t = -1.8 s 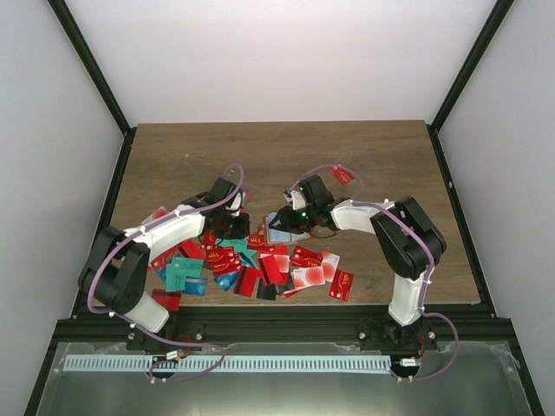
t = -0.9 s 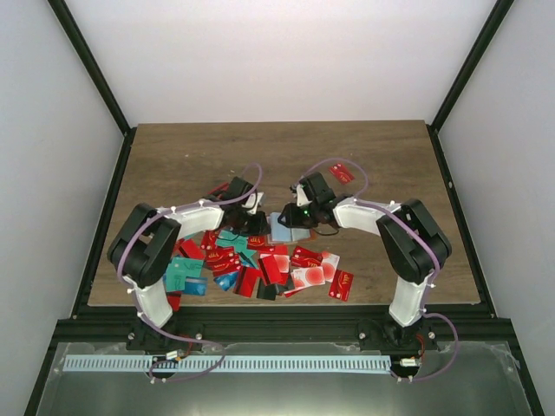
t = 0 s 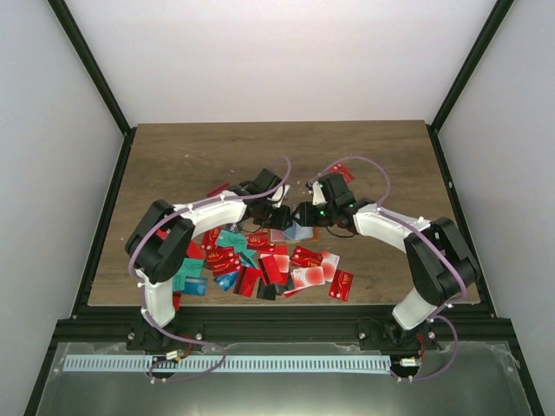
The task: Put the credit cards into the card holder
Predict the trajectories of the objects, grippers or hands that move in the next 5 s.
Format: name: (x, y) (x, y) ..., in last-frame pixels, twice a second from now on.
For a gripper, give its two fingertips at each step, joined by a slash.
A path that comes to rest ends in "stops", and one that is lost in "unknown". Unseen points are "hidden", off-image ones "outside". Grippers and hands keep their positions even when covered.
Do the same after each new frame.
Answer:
red card with black stripe: (247, 282) (247, 282) (247, 282) (247, 282) (247, 282) (247, 282) (247, 282) (246, 283) (244, 286) (246, 290) (249, 301)
red card with black stripe: (271, 270) (271, 270) (271, 270) (271, 270) (271, 270) (271, 270) (270, 271) (266, 275) (261, 281) (259, 283) (259, 288)
robot's left gripper: (283, 223)/(291, 224) (273, 225)/(284, 227) (255, 222)/(268, 225) (269, 226)/(278, 228) (273, 223)/(284, 224) (260, 245)/(273, 247) (231, 274)/(247, 272) (232, 276)/(247, 274) (235, 276)/(250, 275) (235, 275)/(250, 274) (249, 289)/(264, 290)
robot's right gripper: (292, 216)/(302, 217) (297, 220)/(306, 220) (300, 218)/(308, 219) (297, 218)/(305, 218) (304, 219)/(311, 220) (287, 259)/(294, 258) (267, 256)/(274, 255) (262, 265)/(269, 262) (260, 288)/(266, 284) (262, 291)/(270, 288) (278, 291)/(286, 289)

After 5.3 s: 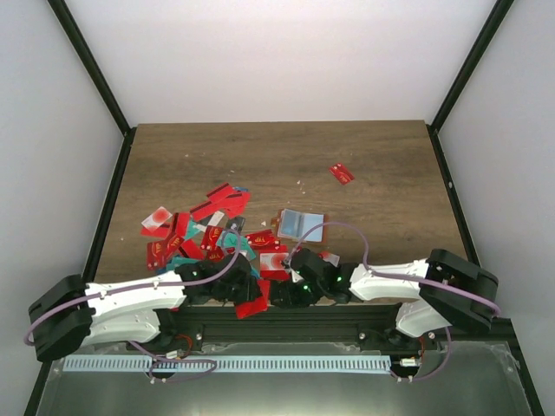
red card with black stripe: (251, 307) (254, 308) (256, 309) (257, 306) (267, 289) (269, 283) (271, 277) (272, 268) (267, 240) (267, 224) (269, 219)
red card with black stripe: (261, 291) (262, 292) (262, 293) (262, 289) (273, 276) (275, 275) (277, 275) stops
robot's left gripper: (244, 290)/(260, 290) (235, 300)/(247, 300) (243, 298)/(254, 299) (243, 298)/(253, 298) (241, 286)/(252, 286) (249, 267)/(261, 266) (262, 266)/(268, 266) (263, 267)/(263, 267) (255, 244)/(255, 244) (256, 224)/(256, 224) (261, 223)/(261, 223)
robot's right gripper: (271, 302)/(280, 302) (262, 310)/(272, 311) (261, 309)/(270, 312) (265, 309)/(266, 309) (279, 286)/(280, 286) (285, 270)/(285, 270) (284, 272)/(284, 272) (283, 275)/(290, 279) (286, 263)/(297, 268) (287, 241)/(291, 249) (277, 219)/(279, 225)

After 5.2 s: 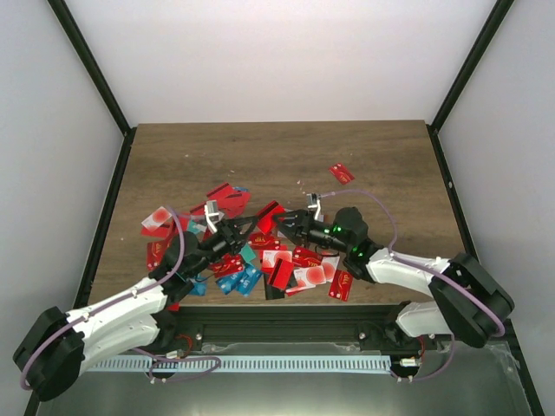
red card with black stripe: (270, 217) (271, 215) (306, 213) (309, 227) (313, 221) (313, 224) (312, 223) (311, 222) (309, 223) (306, 225) (304, 225)
robot's left gripper: (259, 219)/(259, 219) (259, 220)/(259, 219) (265, 218)/(273, 213) (282, 222)/(292, 222) (279, 226)/(287, 227) (280, 225)/(284, 226) (280, 225)/(280, 225) stops
robot's right gripper: (273, 216)/(275, 221) (271, 216)/(271, 216) (307, 213)/(307, 213) (310, 225)/(310, 226) (315, 220)/(315, 221) (315, 224)/(315, 224) (313, 222)/(313, 222) (313, 220)/(313, 220) (312, 222)/(312, 223) (306, 225)/(306, 225) (302, 224)/(302, 224)

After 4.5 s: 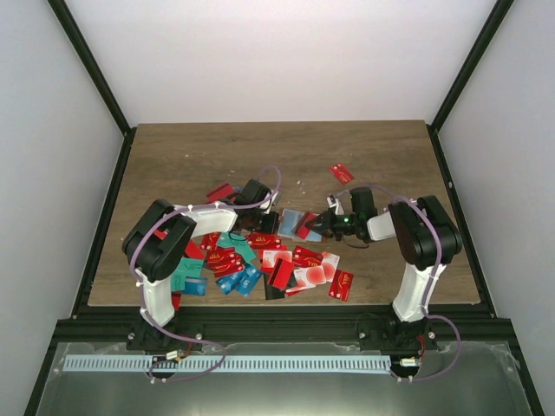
robot's left gripper: (277, 226)/(278, 226) (277, 226)/(278, 226) (277, 226)/(278, 226) (277, 226)/(278, 227) (277, 227)/(277, 227) (278, 227)/(278, 227) (278, 226)/(278, 226) (278, 224)/(278, 224) (278, 224)/(279, 224) (277, 222)/(287, 225) (279, 221)/(290, 225)

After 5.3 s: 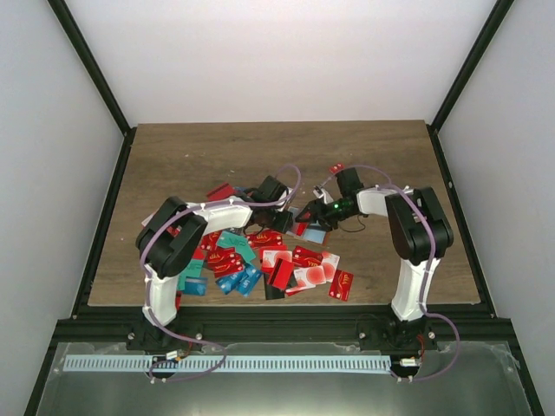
robot's right gripper: (296, 221)/(305, 226) (302, 225)/(308, 230) (303, 225)/(307, 228) (305, 224)/(305, 224) (304, 223)/(305, 225) (305, 224)/(305, 224) (311, 224)/(311, 224) (311, 224)/(311, 224) (312, 224)/(312, 224) (311, 222)/(311, 222) (306, 221)/(306, 221)

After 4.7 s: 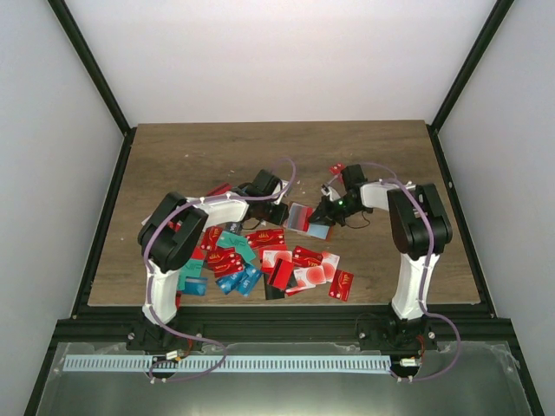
red card with black stripe: (304, 218) (297, 218) (294, 221) stops
robot's left gripper: (282, 214)/(287, 216) (283, 216)/(288, 218) (279, 221)/(287, 222) (268, 226)/(282, 228) (253, 249)/(267, 250) (266, 276)/(273, 277) (272, 278)/(274, 279) (276, 282)/(278, 282) (276, 282)/(278, 282) (276, 282)/(278, 282) (261, 274)/(274, 276)
robot's right gripper: (310, 221)/(310, 221) (303, 222)/(303, 222) (299, 224)/(300, 225) (299, 220)/(306, 225) (296, 238)/(306, 241) (288, 262)/(299, 264) (287, 261)/(299, 264) (286, 261)/(298, 264) (282, 259)/(292, 263) (286, 263)/(287, 263) (288, 258)/(288, 258)

